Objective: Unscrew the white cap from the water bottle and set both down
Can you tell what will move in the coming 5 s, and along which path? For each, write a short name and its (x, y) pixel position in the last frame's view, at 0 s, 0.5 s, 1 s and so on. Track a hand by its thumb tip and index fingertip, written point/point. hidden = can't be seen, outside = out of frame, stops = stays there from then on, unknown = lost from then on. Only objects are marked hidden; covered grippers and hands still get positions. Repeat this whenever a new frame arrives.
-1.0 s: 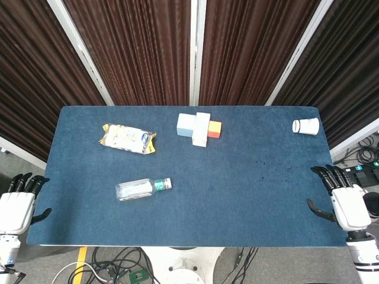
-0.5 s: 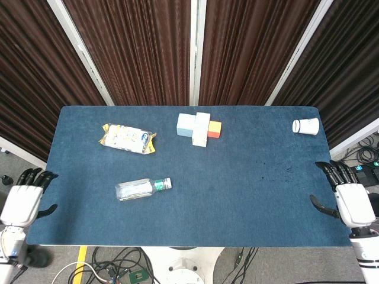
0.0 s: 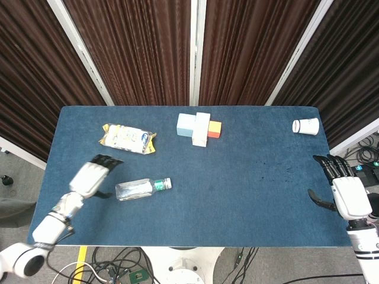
clear plastic water bottle: (142, 189) (142, 189) (142, 189) (150, 190) (171, 198) (177, 197) stops
white bottle cap: (168, 183) (168, 183) (168, 183) (178, 183) (203, 192) (209, 190) stops
left robot hand: (113, 195)/(123, 162) (134, 204)/(146, 175) (135, 202)/(142, 177) (144, 202)/(150, 180) (168, 211)/(175, 186) (174, 209)/(180, 184) stops
right robot hand: (308, 189)/(313, 156) (307, 190)/(311, 157) (307, 191)/(312, 158) (297, 189)/(296, 156) (239, 202)/(229, 176) (223, 207)/(213, 182) (222, 209)/(211, 184) stops

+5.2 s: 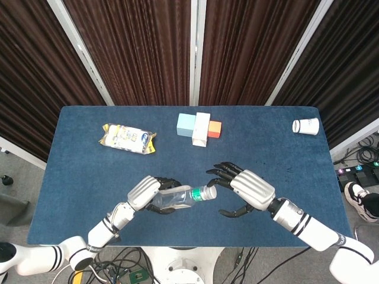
clear plastic water bottle: (178, 198) (178, 197) (177, 197) (177, 197) (177, 196) (178, 196) (178, 195) (175, 194) (165, 189) (154, 186) (153, 186)
white bottle cap: (211, 192) (210, 191) (210, 192) (210, 190) (211, 188) (211, 188) (210, 186) (214, 181) (229, 177) (235, 185) (225, 187)
left robot hand: (175, 210)/(181, 185) (175, 209)/(181, 185) (174, 209)/(181, 185) (175, 209)/(181, 184) (176, 209)/(181, 184) (176, 209)/(181, 183) (176, 209)/(180, 183) (173, 207)/(177, 182) (160, 201)/(167, 178) (143, 198)/(155, 172) (125, 193)/(132, 161)
right robot hand: (219, 211)/(207, 186) (220, 210)/(209, 185) (221, 208)/(210, 183) (220, 206)/(209, 181) (218, 198)/(207, 177) (216, 194)/(206, 178) (214, 193)/(206, 179) (217, 188)/(210, 174) (232, 184)/(225, 171) (237, 191)/(232, 179) (229, 191)/(223, 180)

